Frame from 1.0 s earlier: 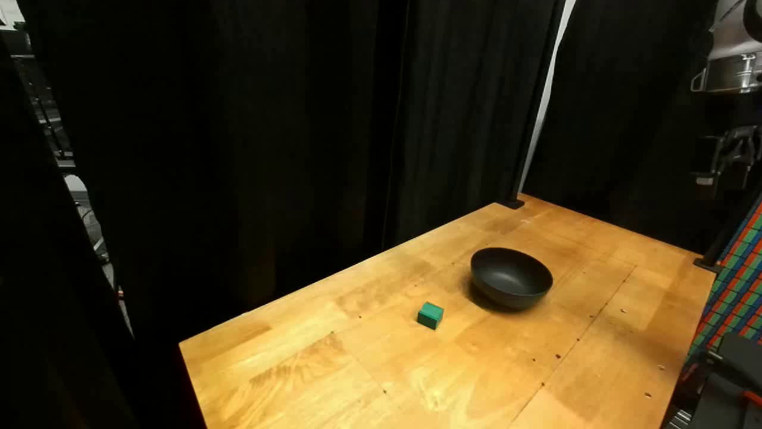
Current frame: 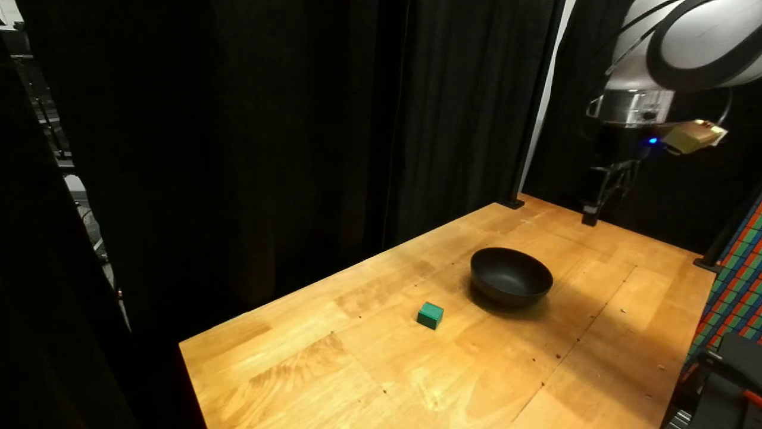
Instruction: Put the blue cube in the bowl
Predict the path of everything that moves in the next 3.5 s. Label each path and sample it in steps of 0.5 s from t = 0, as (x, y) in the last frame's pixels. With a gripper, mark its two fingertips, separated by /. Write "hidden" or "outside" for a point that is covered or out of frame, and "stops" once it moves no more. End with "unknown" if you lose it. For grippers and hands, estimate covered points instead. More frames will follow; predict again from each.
teal cube: (430, 316) (430, 316) (430, 316) hidden (434, 313) (456, 280) (499, 272) (520, 292)
gripper: (612, 212)/(591, 225) (517, 262)/(499, 282) (479, 295)/(459, 316) (450, 312)/(428, 334) (435, 312)/(422, 325) (459, 275)/(449, 286) (507, 231)/(495, 242) (543, 201)/(518, 220)

